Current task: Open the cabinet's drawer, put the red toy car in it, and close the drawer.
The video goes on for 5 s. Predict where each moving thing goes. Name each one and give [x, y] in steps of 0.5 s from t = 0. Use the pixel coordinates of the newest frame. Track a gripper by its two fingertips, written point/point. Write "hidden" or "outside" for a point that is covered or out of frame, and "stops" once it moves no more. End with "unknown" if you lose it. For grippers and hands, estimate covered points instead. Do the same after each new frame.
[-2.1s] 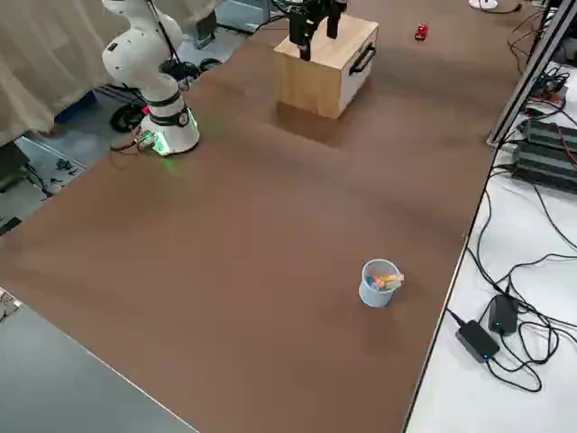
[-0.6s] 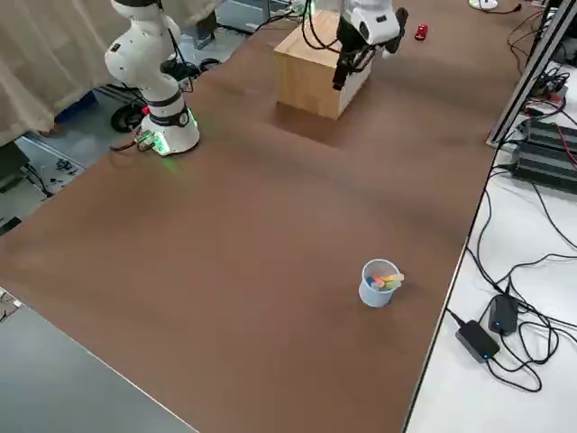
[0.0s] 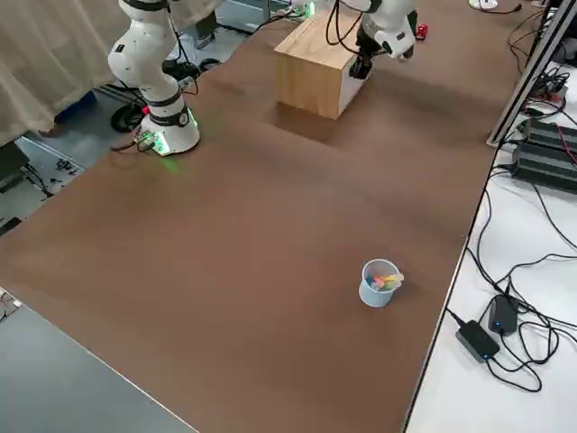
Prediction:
robot's left gripper: outside [391, 4]/[391, 3] [383, 21]/[383, 21] [378, 25]/[379, 24] stops
robot's right gripper: [356, 74]/[359, 46] [369, 83]/[365, 54] [376, 77]/[371, 50] [377, 79]/[373, 53] [371, 83]/[368, 58] [368, 80]/[365, 56] [360, 83]/[360, 60] [360, 80]/[361, 57] [358, 75]/[359, 55] [358, 71]/[359, 59] [359, 69]/[360, 61]

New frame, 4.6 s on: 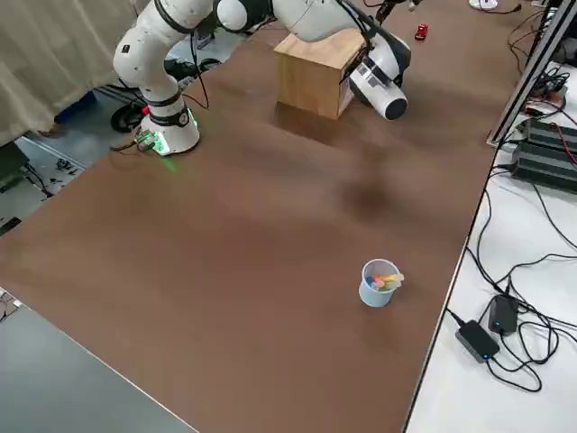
wooden drawer with black handle: [331, 49] [331, 49] [331, 49] [336, 51] [342, 53] [348, 56] [353, 59] [357, 60] stops
robot's right gripper: [358, 71]/[359, 59] [360, 69]/[360, 62] [360, 69]/[361, 64] [365, 71]/[366, 65] [373, 73]/[373, 67] [380, 75]/[380, 70] [385, 78]/[385, 72] [389, 79]/[389, 73] [391, 82]/[392, 74] [396, 85]/[398, 65] [402, 88]/[405, 62]

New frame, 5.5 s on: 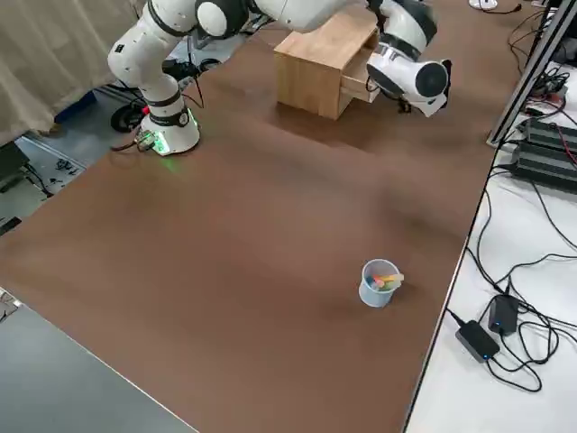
red toy car: hidden hidden hidden hidden hidden hidden hidden [431, 23] [421, 22] [405, 20] [390, 19]
robot's left gripper: [380, 24]/[381, 23] outside outside outside [440, 19]/[424, 11] [435, 31]/[419, 24] [431, 34]/[417, 28] [432, 30]/[424, 27] [441, 20]/[431, 17] [430, 13]/[419, 10] [405, 16]/[394, 13]
robot's right gripper: [401, 101]/[403, 72] [385, 124]/[388, 95] [380, 124]/[389, 98] [371, 106]/[384, 81] [363, 97]/[379, 74] [356, 86]/[372, 65] [345, 81]/[360, 59] [340, 81]/[355, 58] [344, 76]/[359, 55] [350, 67]/[361, 46] [349, 69]/[360, 48]

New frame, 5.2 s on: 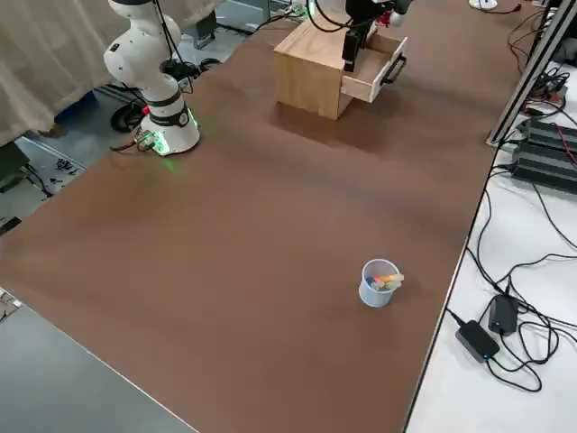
red toy car: [383, 18] [380, 29] [378, 41] [377, 45] [376, 50] [375, 56] [375, 62] stops
robot's left gripper: [394, 21]/[383, 17] [386, 34]/[376, 30] [387, 43]/[377, 38] [385, 50]/[375, 46] [382, 54]/[372, 49] [384, 54]/[370, 47] [396, 34]/[377, 27] [424, 2]/outside outside outside outside
robot's right gripper: [350, 69]/[360, 48] [351, 71]/[360, 50] [354, 68]/[359, 46] [355, 67]/[360, 46] [357, 76]/[362, 53] [360, 79]/[367, 54] [365, 79]/[372, 54] [379, 81]/[388, 56] [390, 79]/[396, 68] [391, 85]/[396, 77] [389, 79]/[391, 77]

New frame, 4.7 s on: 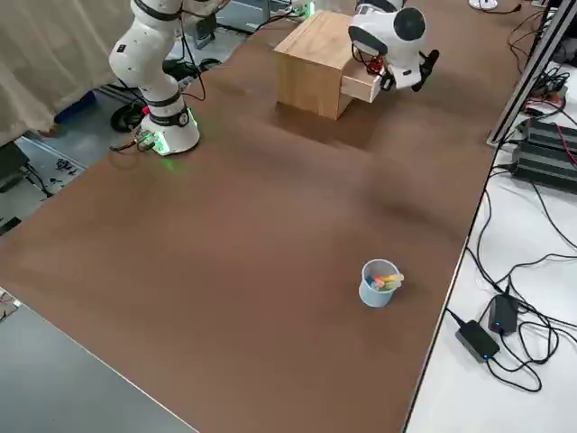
wooden drawer with black handle: [360, 61] [360, 61] [360, 61] [358, 61] [355, 59] [351, 58] [348, 56] [345, 55] [341, 53] [335, 51] [329, 49]
red toy car: [374, 65] [374, 65] [374, 65] [372, 64] [370, 63] [367, 62] [363, 60] [361, 59] hidden hidden hidden
robot's right gripper: [390, 82]/[394, 75] [389, 79]/[389, 77] [384, 80]/[385, 78] [381, 79]/[382, 77] [379, 78]/[380, 76] [372, 75]/[373, 73] [368, 73]/[369, 72] [366, 74]/[367, 73] [363, 76]/[364, 74] [349, 74]/[350, 72] [345, 76]/[346, 74]

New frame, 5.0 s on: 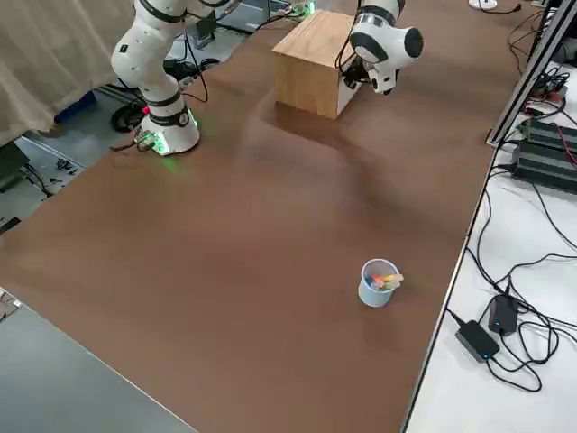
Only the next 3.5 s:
robot's right gripper: [345, 76]/[346, 74] [351, 94]/[358, 75] [384, 110]/[395, 85] [389, 137]/[401, 113] [384, 131]/[401, 106] [369, 114]/[388, 89] [346, 83]/[367, 58] [327, 74]/[348, 50]

